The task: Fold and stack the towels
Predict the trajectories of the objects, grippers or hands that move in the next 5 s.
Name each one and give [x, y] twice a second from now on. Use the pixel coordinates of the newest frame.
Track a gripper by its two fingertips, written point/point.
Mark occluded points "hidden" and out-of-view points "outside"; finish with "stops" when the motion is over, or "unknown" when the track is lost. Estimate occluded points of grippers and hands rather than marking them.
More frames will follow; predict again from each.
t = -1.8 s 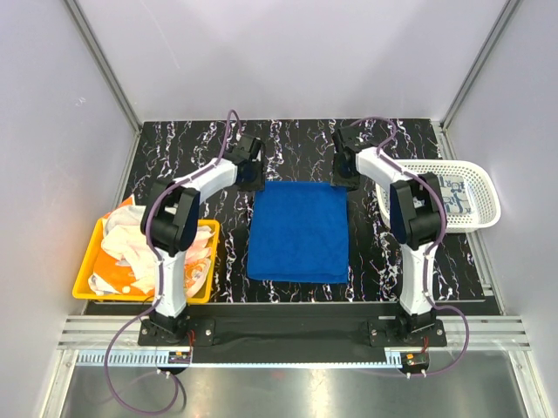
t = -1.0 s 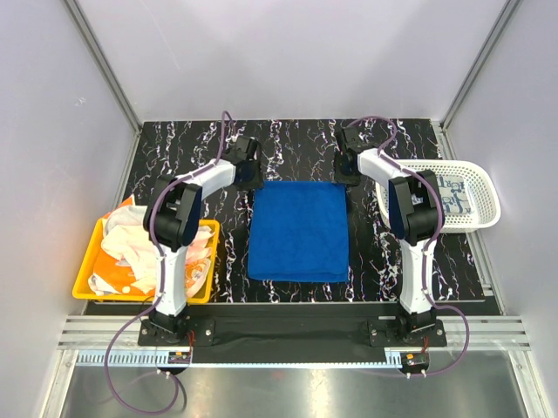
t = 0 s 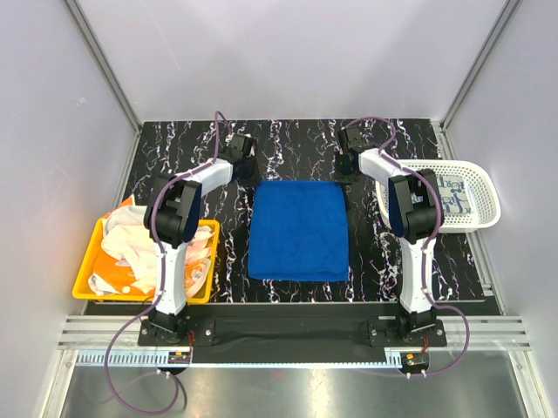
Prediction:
blue towel: [299, 232] [296, 221] [294, 217] [294, 226] [294, 236] [294, 238] stops
robot's left gripper: [258, 184]/[259, 183] [254, 173]/[254, 173] [252, 170]/[252, 170] [249, 191]/[249, 191] [249, 210]/[249, 210] [246, 223]/[246, 223] [248, 230]/[248, 230] [247, 230]/[247, 230] [241, 242]/[249, 240] [254, 220]/[261, 219] [262, 240]/[268, 239]
robot's right gripper: [338, 185]/[339, 185] [338, 175]/[338, 175] [338, 170]/[338, 170] [340, 194]/[340, 194] [342, 217]/[342, 217] [345, 232]/[345, 232] [344, 238]/[344, 238] [343, 239]/[343, 239] [340, 245]/[348, 248] [334, 232]/[342, 235] [325, 242]/[333, 244]

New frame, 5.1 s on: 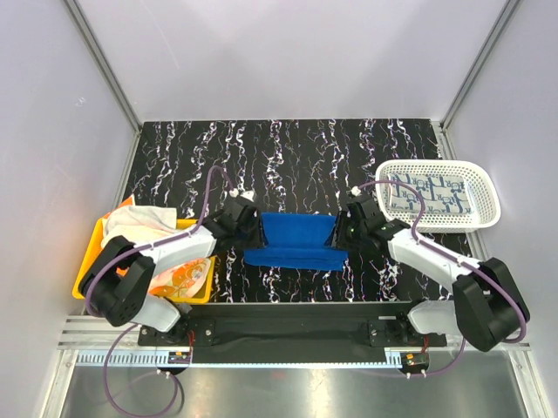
blue towel: [296, 241] [296, 241] [296, 241] [296, 240] [316, 233] [363, 214] [385, 203] [397, 199] [405, 197] [416, 197] [425, 197]
robot's left gripper: [260, 243]/[267, 243] [261, 247]/[268, 247] [261, 252]/[267, 252] [259, 252]/[266, 251] [251, 219]/[259, 219] [240, 232]/[248, 233] [230, 238]/[238, 241] [228, 241]/[236, 244] stops
robot's right gripper: [326, 244]/[333, 246] [330, 247]/[340, 250] [332, 240]/[353, 244] [331, 237]/[341, 240] [348, 232]/[348, 232] [391, 193]/[391, 193] [429, 183]/[429, 183] [445, 182]/[445, 182] [456, 181]/[456, 181] [462, 182]/[462, 182] [465, 182]/[475, 182]

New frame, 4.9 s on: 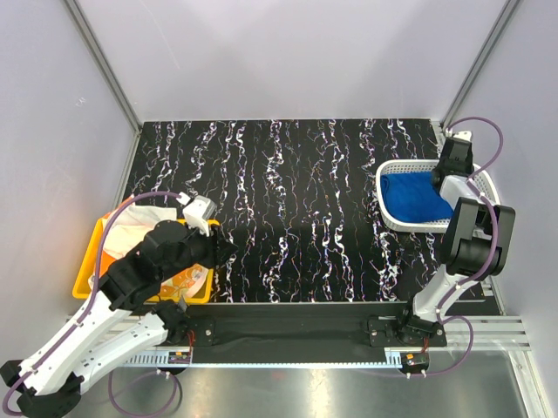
white towel with small yellow motif: [141, 224] [141, 224] [141, 224] [141, 224] [141, 224] [151, 219] [153, 205] [153, 180] [223, 170] [291, 221] [316, 265]
robot's left gripper: [229, 243]/[237, 247] [227, 241]/[237, 244] [170, 222]/[186, 214] [160, 232]/[171, 222] [164, 230]/[168, 225] [157, 213]/[157, 213] [151, 184]/[151, 184] [147, 150]/[147, 150] [235, 124]/[235, 124] [324, 197]/[324, 197] [338, 299]/[341, 301]
robot's right gripper: [469, 182]/[472, 182] [455, 171]/[483, 184] [322, 185]/[350, 188] [306, 208]/[333, 208] [305, 212]/[332, 211] [304, 213]/[331, 212] [303, 204]/[330, 203] [302, 191]/[329, 190] [318, 167]/[348, 168] [360, 159]/[395, 165] [354, 164]/[386, 168]

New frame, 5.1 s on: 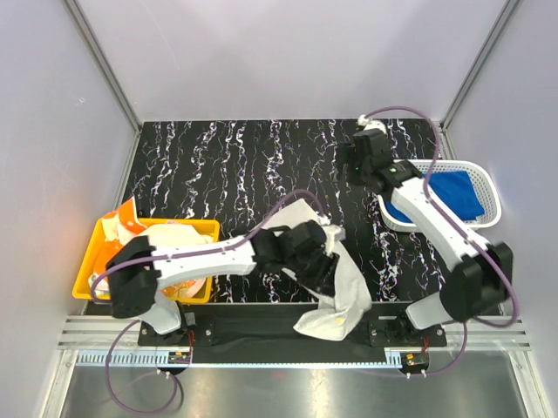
white towel with small yellow motif: [319, 272] [319, 272] [318, 272] [318, 271] [318, 270] [315, 265] [305, 249] [296, 228] [296, 203] [297, 183] [297, 189]
robot's left gripper: [325, 288]/[334, 293] [251, 231]/[264, 224] [240, 241]/[252, 233] [237, 242]/[248, 235] [247, 230]/[247, 230] [249, 215]/[249, 215] [247, 175]/[247, 175] [241, 153]/[241, 153] [256, 126]/[256, 126] [254, 118]/[254, 118] [255, 140]/[255, 140]
robot's right gripper: [337, 174]/[364, 176] [300, 206]/[318, 202] [298, 206]/[313, 202] [300, 202]/[309, 199] [304, 201]/[305, 200] [308, 196]/[308, 196] [323, 163]/[323, 163] [342, 153]/[342, 153] [336, 130]/[336, 130] [334, 116]/[334, 116] [335, 139]/[335, 139]

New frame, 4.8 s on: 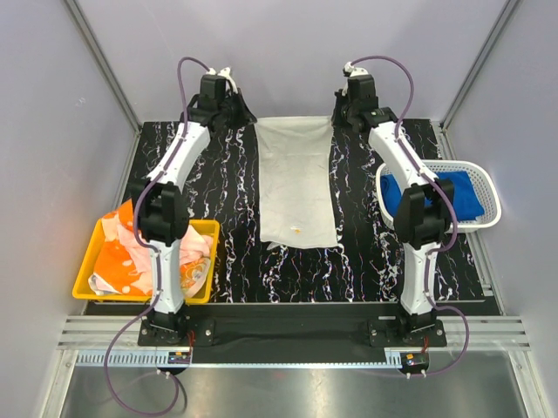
white towel with small yellow motif: [296, 181] [298, 201] [298, 214] [298, 215] [298, 215] [298, 218] stops
robot's left gripper: [254, 119]/[254, 119] [261, 166]/[261, 166] [260, 199]/[260, 199] [261, 213]/[261, 213] [260, 218]/[260, 218] [260, 227]/[260, 227] [260, 232]/[260, 232] [260, 221]/[260, 221] [253, 240]/[264, 241] [250, 193]/[264, 191] [249, 190]/[263, 188]
robot's right gripper: [335, 119]/[335, 119] [339, 165]/[339, 165] [337, 203]/[337, 203] [337, 212]/[337, 212] [338, 214]/[338, 214] [338, 224]/[338, 224] [338, 227]/[338, 227] [340, 215]/[340, 215] [336, 234]/[348, 236] [328, 188]/[343, 190] [321, 190]/[335, 190]

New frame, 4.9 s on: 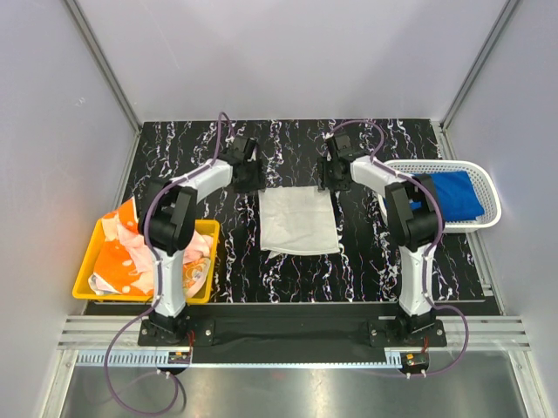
white towel with small yellow motif: [299, 220] [300, 219] [301, 217] [301, 216] [300, 214] [300, 209] [302, 215] [302, 224] [302, 228] stops
robot's left gripper: [249, 191]/[263, 189] [251, 190]/[261, 188] [259, 186]/[267, 184] [265, 185]/[266, 184] [266, 181]/[266, 181] [266, 171]/[266, 171] [267, 192]/[267, 192] [264, 205]/[264, 205] [265, 217]/[265, 217] [262, 225]/[262, 225] [260, 233]/[264, 232]
robot's right gripper: [321, 190]/[335, 190] [327, 187]/[334, 187] [329, 185]/[333, 185] [331, 184]/[333, 185] [332, 182]/[332, 182] [335, 175]/[335, 175] [340, 192]/[340, 192] [337, 211]/[337, 211] [338, 217]/[338, 217] [339, 227]/[339, 227] [337, 237]/[340, 238]

